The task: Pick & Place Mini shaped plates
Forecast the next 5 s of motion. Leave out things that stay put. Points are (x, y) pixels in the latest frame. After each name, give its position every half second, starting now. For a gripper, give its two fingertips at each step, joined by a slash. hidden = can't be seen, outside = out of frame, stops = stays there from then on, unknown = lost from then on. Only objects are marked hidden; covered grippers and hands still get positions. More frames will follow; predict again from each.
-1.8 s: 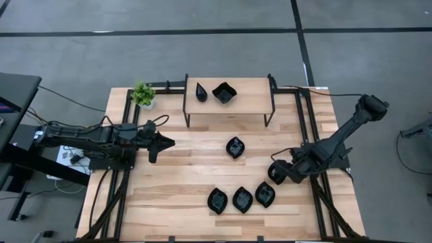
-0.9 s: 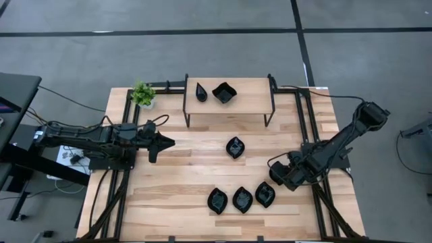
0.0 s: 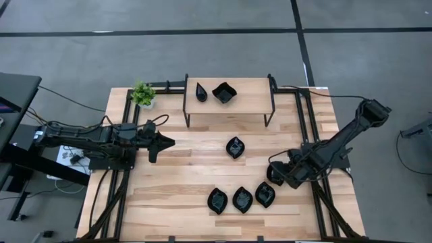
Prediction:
black leaf-shaped dish: (276, 174) (267, 163) (264, 136) (271, 99) (260, 88) (254, 90) stops
robot's right gripper: (282, 175)/(282, 175) (273, 163)/(273, 163) (270, 138)/(270, 138) (277, 95)/(278, 95) (265, 86)/(266, 86) (258, 89)/(258, 89) (256, 91)/(256, 91) (257, 91)/(257, 91) (257, 91)/(259, 92) (259, 94)/(261, 95) (263, 90)/(265, 90)

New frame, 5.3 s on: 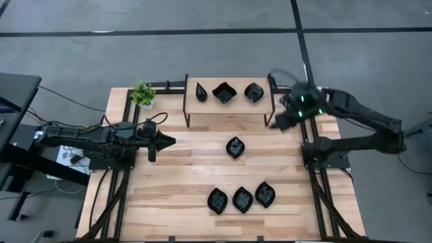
black leaf-shaped dish: (265, 194) (265, 194) (265, 194) (265, 194) (265, 194) (265, 194) (266, 194) (266, 194) (264, 185) (262, 140) (264, 92)
robot's right gripper: (269, 127)/(270, 126) (282, 169)/(284, 167) (279, 191)/(281, 190) (274, 196)/(279, 193) (271, 198)/(276, 196) (270, 197)/(274, 195) (272, 195)/(273, 194) (273, 193)/(273, 193) (278, 189)/(278, 189) (267, 141)/(267, 141) (277, 83)/(277, 83)

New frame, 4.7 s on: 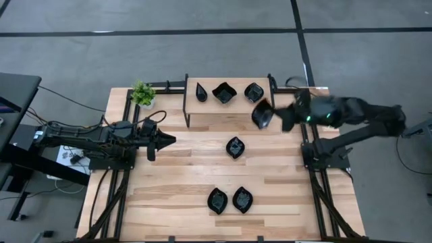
black leaf-shaped dish: (263, 114) (265, 78) (262, 81) (259, 85) (256, 88) (254, 88) (254, 90) stops
robot's right gripper: (272, 113)/(272, 113) (271, 75)/(271, 75) (259, 71)/(259, 71) (263, 81)/(263, 81) (264, 85)/(264, 85) (262, 84)/(262, 84) stops

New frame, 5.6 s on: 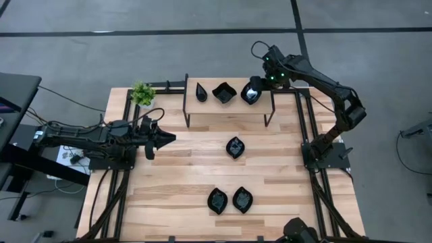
robot's right gripper: (258, 89)/(258, 89) (257, 90)/(259, 90) (262, 92)/(265, 92) (260, 138)/(262, 137) (253, 153)/(256, 152) (239, 154)/(245, 154) (237, 152)/(243, 153) stops

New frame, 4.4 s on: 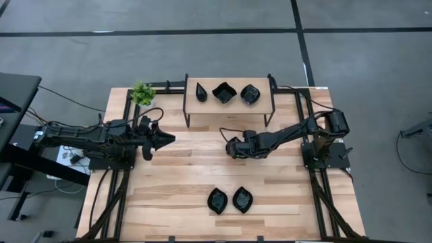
black leaf-shaped dish: (235, 148) (234, 148) (234, 148) (234, 150) (232, 147) (242, 118) (249, 95) stops
robot's right gripper: (236, 151)/(241, 152) (237, 151)/(240, 152) (239, 150)/(239, 150) (239, 150)/(239, 150) (237, 147)/(237, 147) (250, 116)/(250, 116) (261, 91)/(261, 91) (258, 92)/(258, 92) (259, 93)/(259, 93) (255, 96)/(256, 96) (256, 91)/(258, 92)

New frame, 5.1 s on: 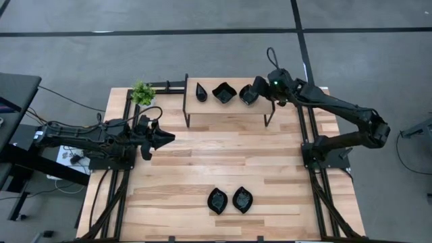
black leaf-shaped dish: (242, 200) (242, 200) (242, 200) (243, 200) (243, 200) (243, 200) (243, 200) (242, 199) (243, 200) (244, 178) (248, 128)
robot's left gripper: (175, 136)/(175, 138) (175, 136)/(175, 138) (175, 136)/(175, 138) (175, 141)/(174, 144) (174, 146)/(173, 149) stops
robot's right gripper: (256, 89)/(257, 90) (255, 120)/(256, 120) (263, 180)/(264, 179) (259, 195)/(261, 193) (250, 200)/(254, 196) (246, 197)/(249, 194) (245, 195)/(248, 193) (246, 194)/(246, 194) (248, 195)/(248, 195) (252, 175)/(252, 175) (258, 117)/(258, 117)

